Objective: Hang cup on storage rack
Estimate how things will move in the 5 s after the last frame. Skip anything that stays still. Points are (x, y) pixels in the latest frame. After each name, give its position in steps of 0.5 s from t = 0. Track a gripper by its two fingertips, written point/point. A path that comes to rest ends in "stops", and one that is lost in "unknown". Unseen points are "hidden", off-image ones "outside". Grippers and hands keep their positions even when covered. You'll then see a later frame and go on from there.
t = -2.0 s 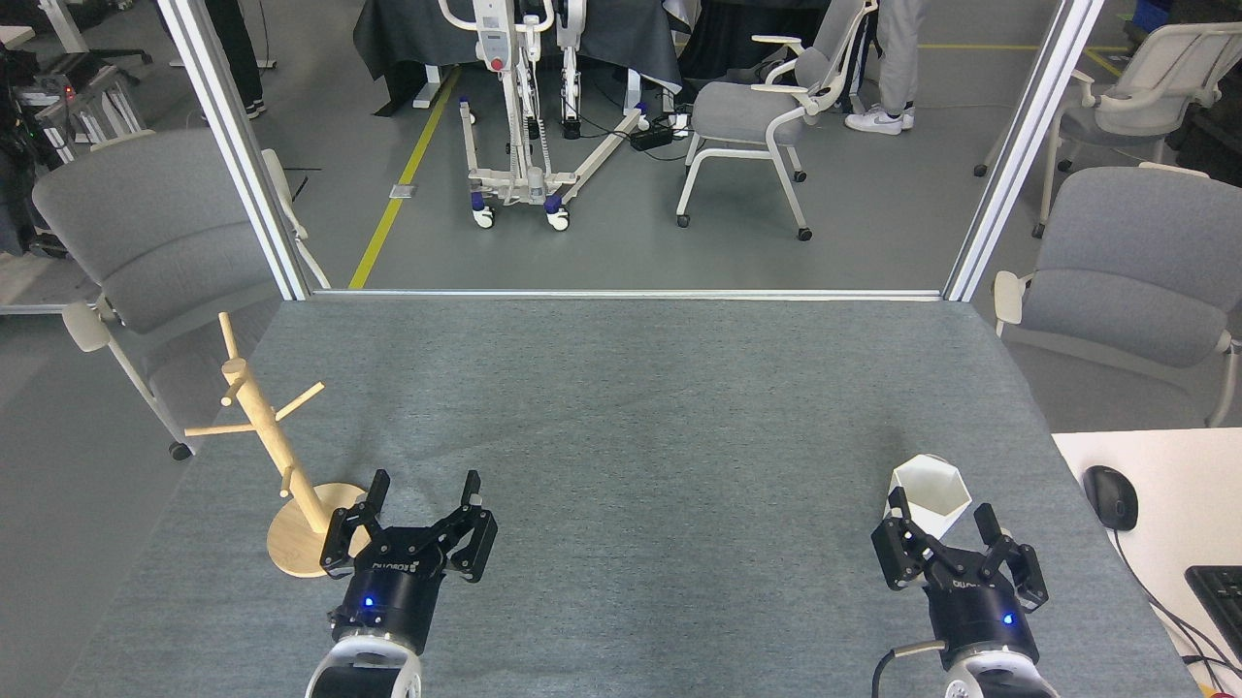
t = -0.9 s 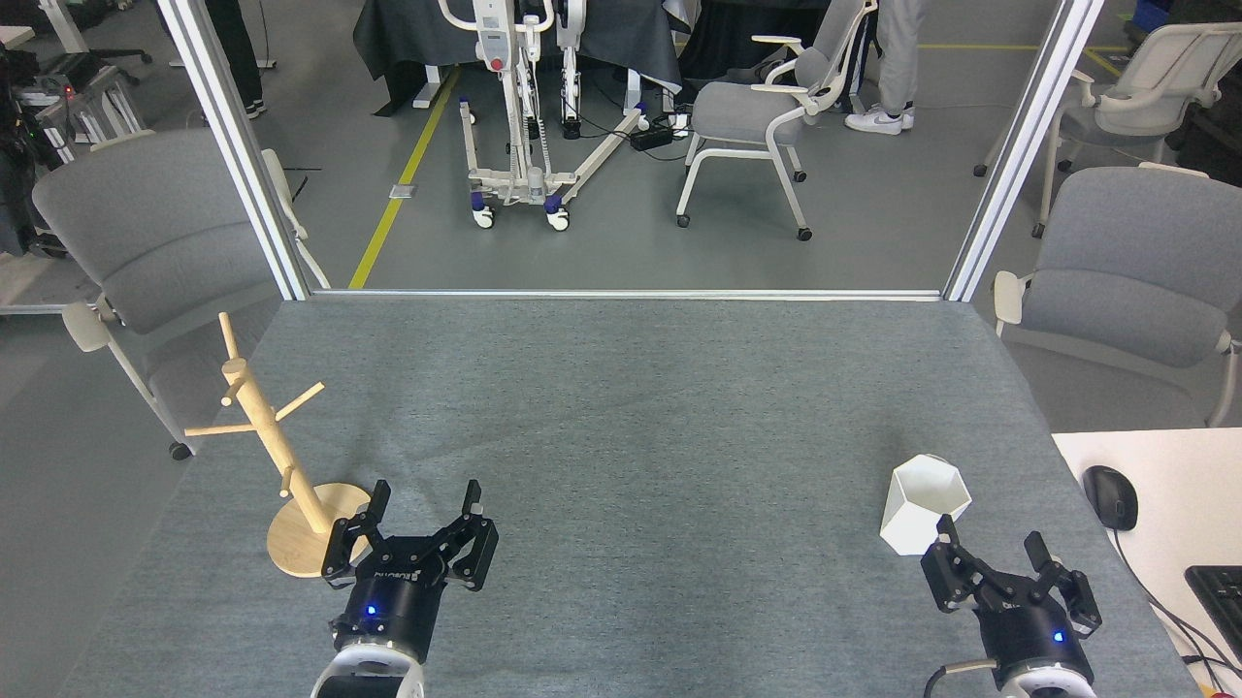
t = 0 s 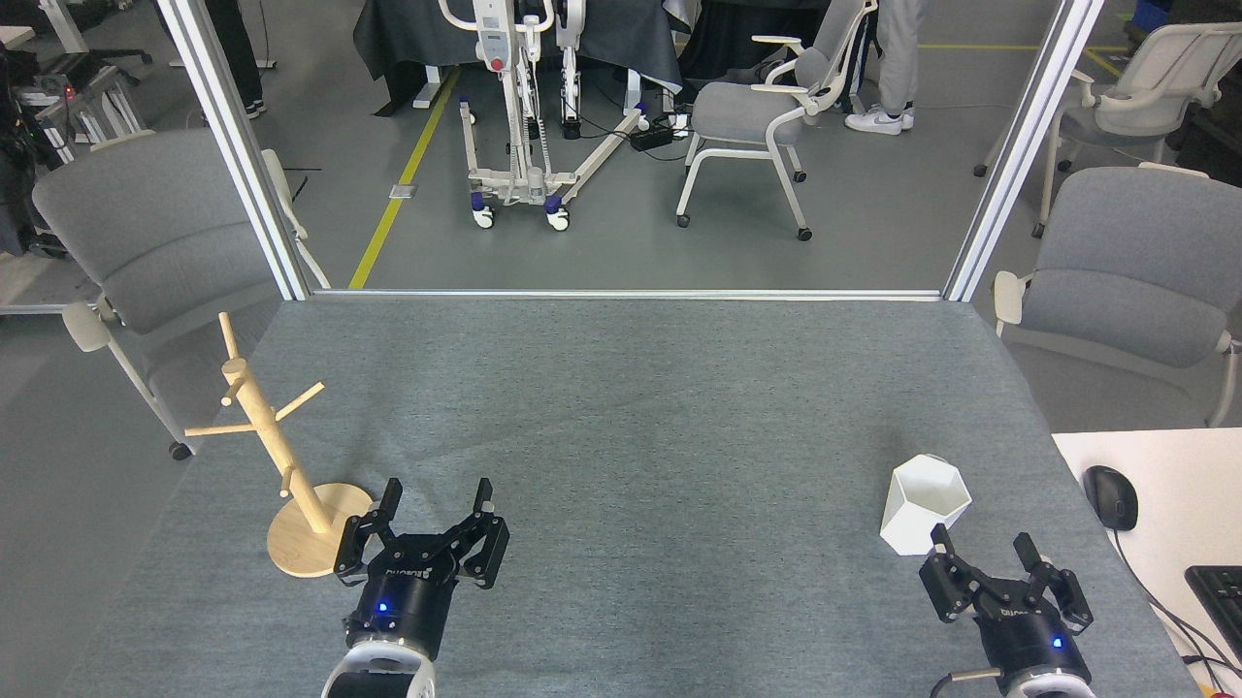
robot's right gripper: (1014, 539)/(937, 534) (981, 522)/(908, 519) (963, 520)/(891, 519) (957, 506)/(886, 505) (954, 495)/(885, 493) (954, 500)/(884, 499) (962, 501)/(892, 500) (978, 503)/(907, 501) (984, 500)/(911, 498) (972, 496)/(899, 495) (958, 483)/(887, 483)

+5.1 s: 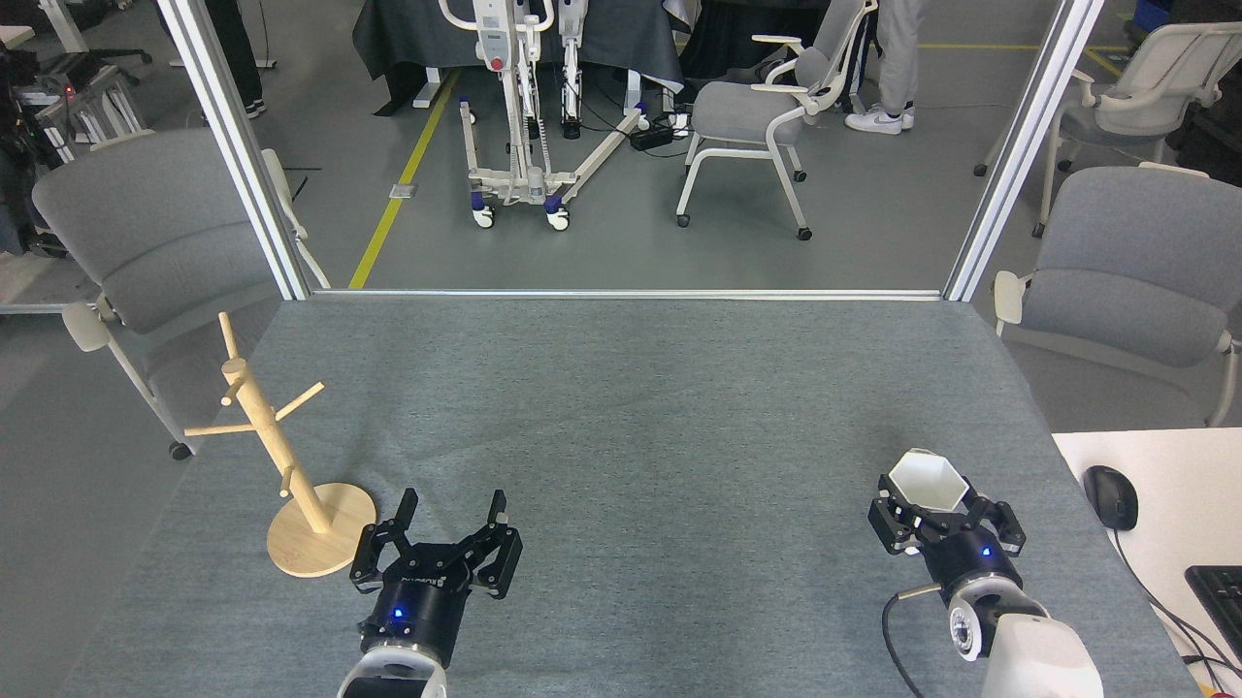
white hexagonal cup: (926, 498) (919, 497) (924, 467) (952, 396) (873, 365) (748, 392) (695, 421) (693, 432) (685, 443) (673, 454) (666, 465)
robot's left gripper: (404, 486)/(485, 485) (403, 486)/(485, 485) (404, 486)/(486, 484) (402, 484)/(484, 482) (438, 474)/(520, 490) (562, 451)/(632, 503) (613, 431)/(673, 491) (642, 428)/(698, 491) (672, 427)/(716, 475) (693, 459)/(693, 459) (687, 454)/(687, 454)
robot's right gripper: (955, 483)/(884, 484) (945, 475)/(875, 477) (912, 465)/(894, 466) (939, 389)/(922, 389) (891, 335)/(878, 333) (738, 365)/(727, 363) (695, 402)/(683, 401) (701, 409)/(688, 408) (675, 428)/(663, 427) (714, 462)/(624, 450) (705, 420)/(612, 411)

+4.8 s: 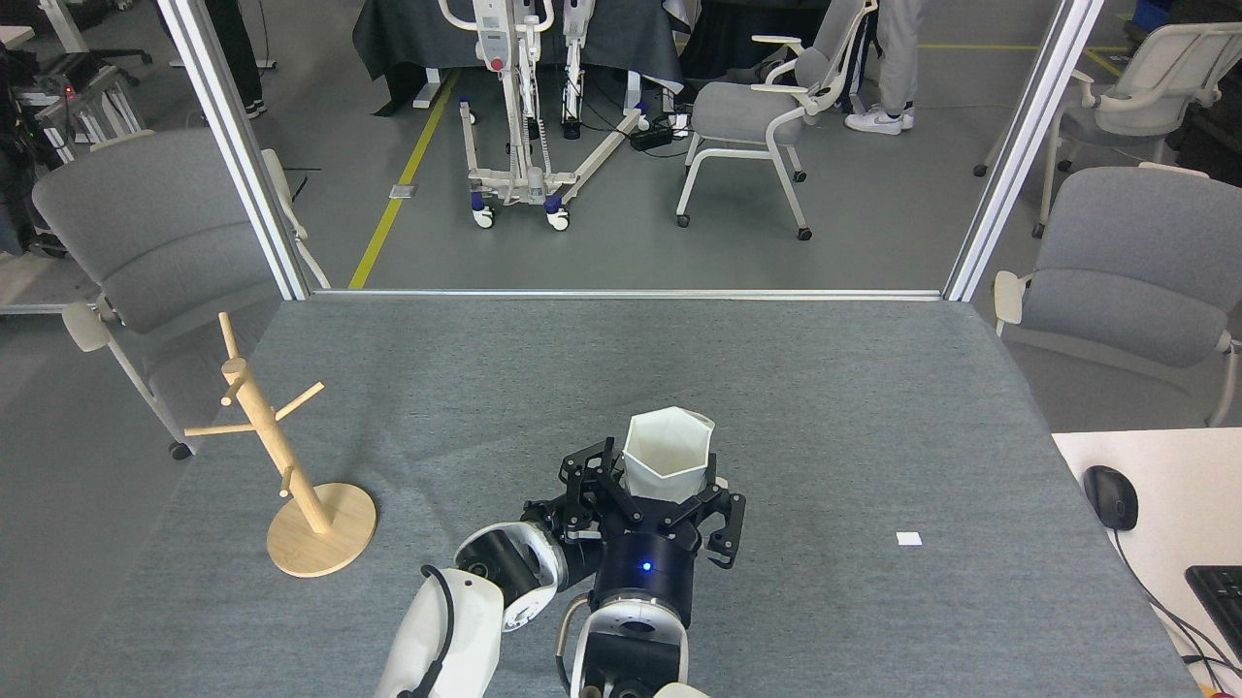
white hexagonal cup: (668, 459) (664, 473) (556, 548) (273, 568) (90, 532) (150, 467) (205, 459) (230, 474) stops
robot's left gripper: (686, 465)/(686, 465) (680, 481)/(680, 481) (572, 548)/(572, 548) (289, 589)/(289, 589) (62, 517)/(62, 517) (157, 454)/(157, 454) (198, 448)/(198, 448) (166, 457)/(259, 478) (180, 515)/(270, 534) (341, 524)/(423, 540) (457, 415)/(538, 422)
robot's right gripper: (697, 461)/(605, 453) (720, 377)/(624, 362) (918, 336)/(835, 321) (965, 443)/(889, 441) (986, 466)/(907, 463) (956, 469)/(880, 464) (952, 469)/(876, 463) (942, 467)/(868, 461) stops

